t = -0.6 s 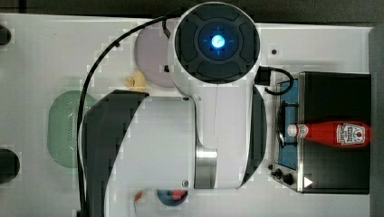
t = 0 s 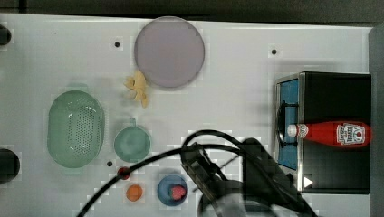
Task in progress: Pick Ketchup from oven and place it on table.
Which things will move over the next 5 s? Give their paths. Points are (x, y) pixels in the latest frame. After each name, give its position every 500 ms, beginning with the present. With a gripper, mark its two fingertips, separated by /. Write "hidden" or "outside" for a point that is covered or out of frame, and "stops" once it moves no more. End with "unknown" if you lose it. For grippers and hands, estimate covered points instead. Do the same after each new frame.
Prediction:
red ketchup bottle: (333, 133) (333, 133) (333, 133) (333, 133) (334, 133) (336, 133) (337, 133) (305, 116) (262, 93) (234, 79) hidden
gripper: (233, 202)/(201, 158) (292, 170)/(276, 129) (327, 163)/(321, 126) (349, 157)/(348, 124) (343, 149)/(346, 119) (347, 153)/(350, 125) (347, 148)/(350, 125) (357, 138)/(354, 112) (324, 105)/(313, 73) (224, 92)/(202, 67) (186, 126)/(171, 109)

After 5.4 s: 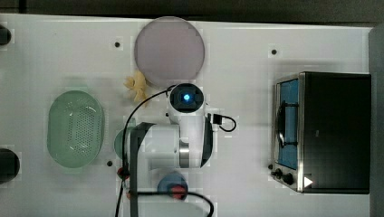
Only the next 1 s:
gripper: (192, 137)/(181, 123) (200, 135)/(186, 116) (207, 124)/(192, 102)

